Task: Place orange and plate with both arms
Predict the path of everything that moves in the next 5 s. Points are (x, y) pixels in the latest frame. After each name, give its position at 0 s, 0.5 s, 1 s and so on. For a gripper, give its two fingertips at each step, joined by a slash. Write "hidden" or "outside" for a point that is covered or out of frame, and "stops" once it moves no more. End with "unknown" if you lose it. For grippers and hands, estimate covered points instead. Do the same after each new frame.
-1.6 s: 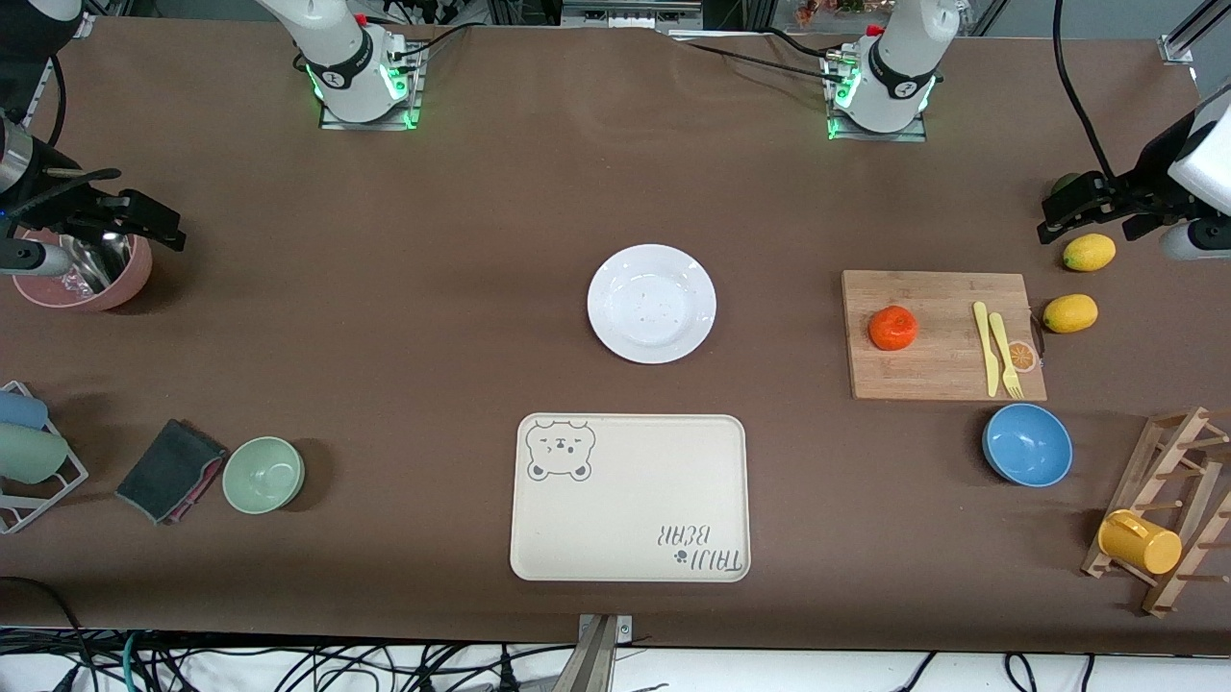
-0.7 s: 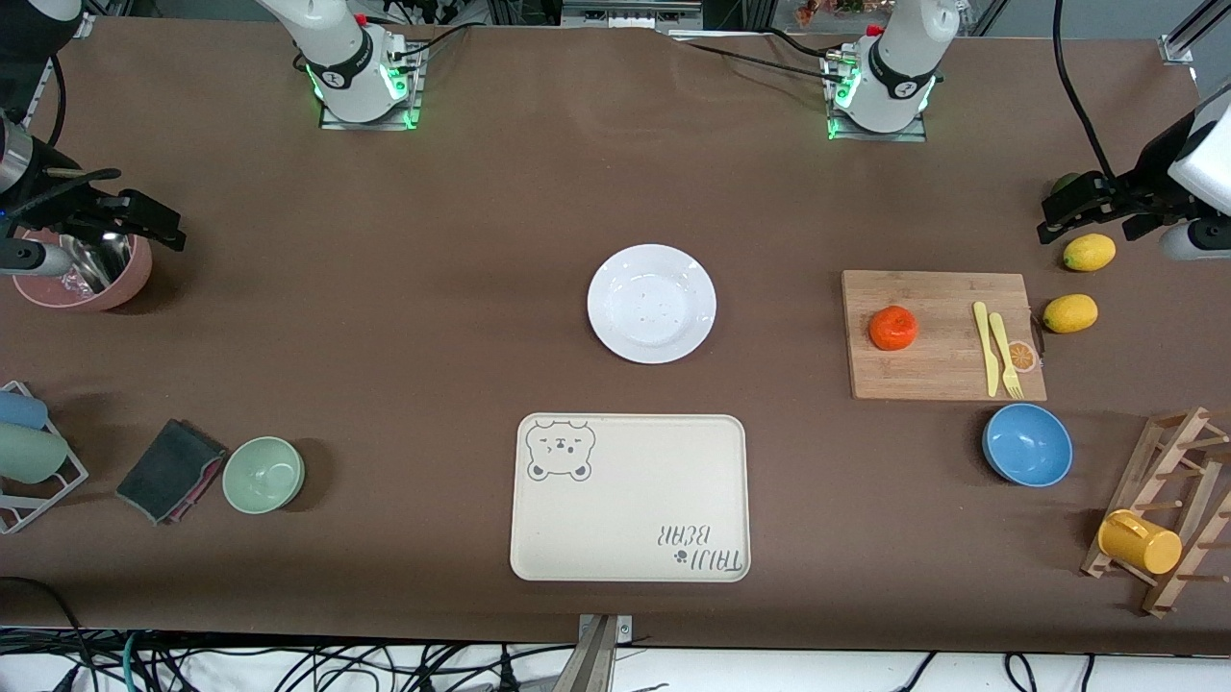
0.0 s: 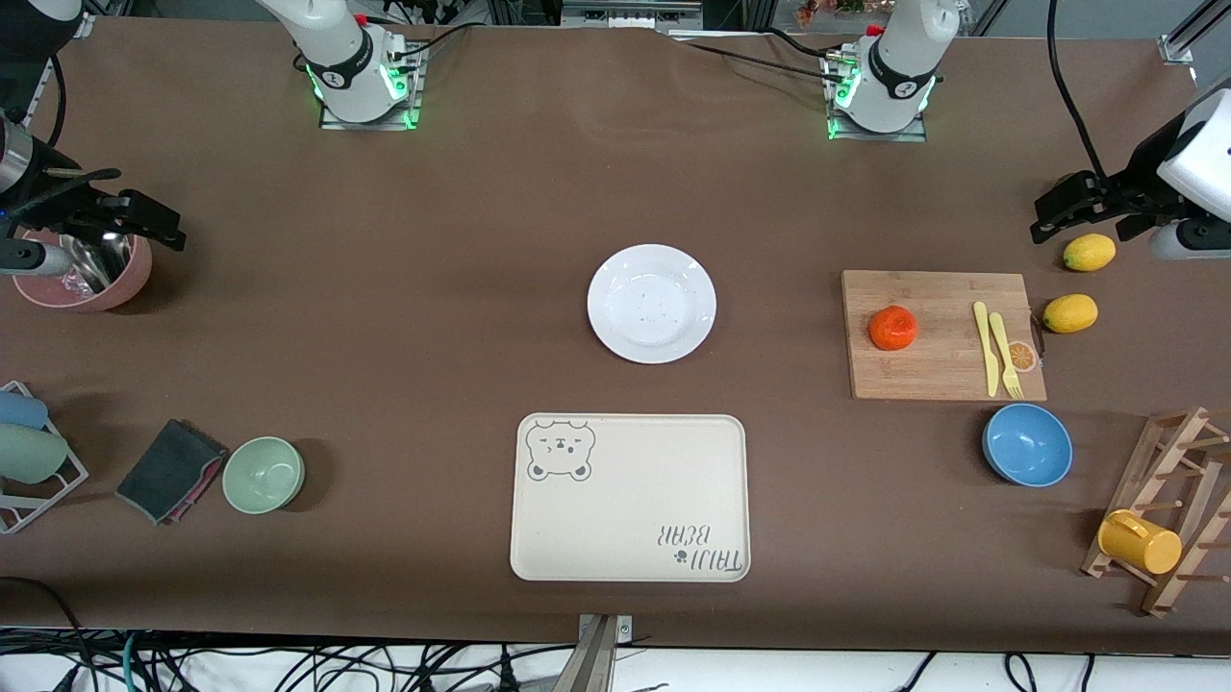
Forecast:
robot's left gripper: (1037, 236)/(1117, 234) (1031, 235)/(1111, 234) (1019, 232)/(1099, 233) (1016, 235)/(1095, 235) (998, 241)/(1073, 241) (991, 250)/(1063, 249) (985, 239)/(1057, 239) (956, 259)/(1022, 259) (918, 302)/(977, 302) (889, 335)/(941, 334) (876, 332)/(927, 332)

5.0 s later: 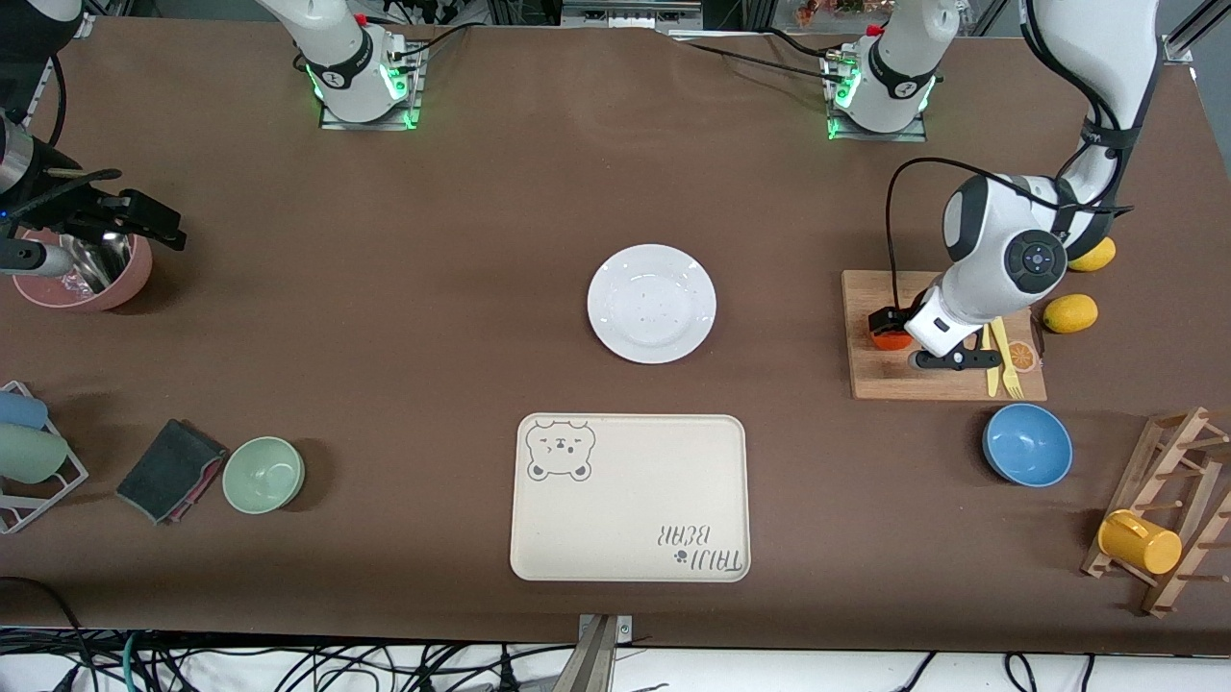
orange: (892, 329) (892, 329) (876, 325) (750, 294) (661, 287) (650, 295) stops
robot's left gripper: (875, 332)/(926, 332) (871, 337)/(915, 337) (858, 332)/(898, 334) (725, 296)/(764, 299) (625, 286)/(662, 285) (629, 299)/(665, 297) (653, 327)/(703, 319) (826, 309)/(879, 294) (957, 253)/(1027, 253) (1001, 239)/(1077, 239) (1043, 252)/(1123, 249)
robot's right gripper: (104, 239)/(179, 243) (104, 239)/(179, 243) (104, 239)/(178, 243) (104, 239)/(178, 243) (104, 239)/(179, 243) (104, 239)/(178, 243) (104, 239)/(179, 243) (111, 243)/(185, 247) (233, 261)/(291, 255) (377, 295)/(422, 290) (477, 286)/(514, 282)

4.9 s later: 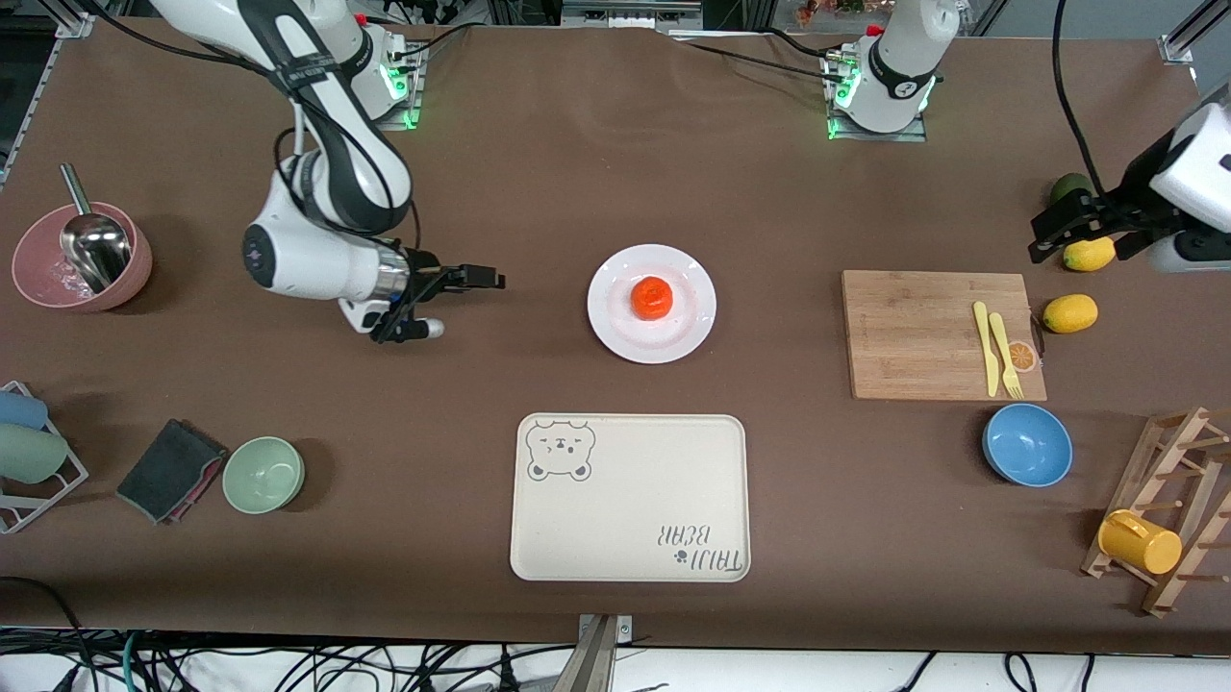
orange: (652, 298) (652, 298) (652, 298) (652, 298) (652, 298) (655, 298) (664, 319) (668, 335) (670, 360) (668, 386) (666, 430)
white plate: (652, 304) (652, 304) (652, 304) (652, 304) (652, 304) (655, 304) (659, 307) (660, 319) (662, 343) (661, 367) (659, 409)
robot's right gripper: (460, 288)/(499, 283) (523, 291)/(557, 290) (554, 307)/(588, 305) (570, 314)/(605, 310) (584, 317)/(605, 313) (592, 316)/(600, 315) (596, 317)/(599, 316) (595, 323)/(598, 322) (602, 342)/(604, 342) (598, 361)/(600, 361) (592, 393)/(593, 393)

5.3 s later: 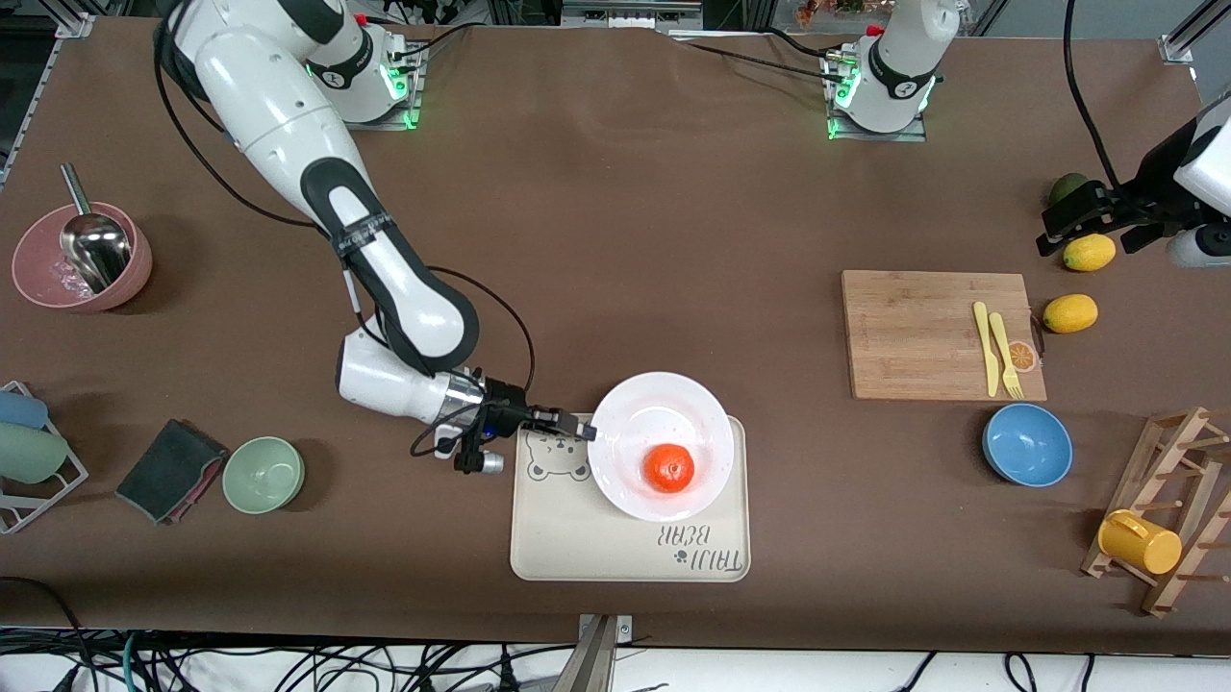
orange: (667, 467) (654, 502) (646, 515) stops
white plate: (660, 446) (648, 480) (640, 494) stops
robot's right gripper: (592, 434)/(594, 434) (579, 475)/(580, 475) (576, 475)/(578, 475) (558, 481)/(579, 481) (521, 473)/(553, 458) (395, 418)/(432, 395) (266, 356)/(316, 331) (234, 314)/(295, 295) (158, 230)/(224, 226) (92, 196)/(169, 196) (90, 196)/(167, 199)

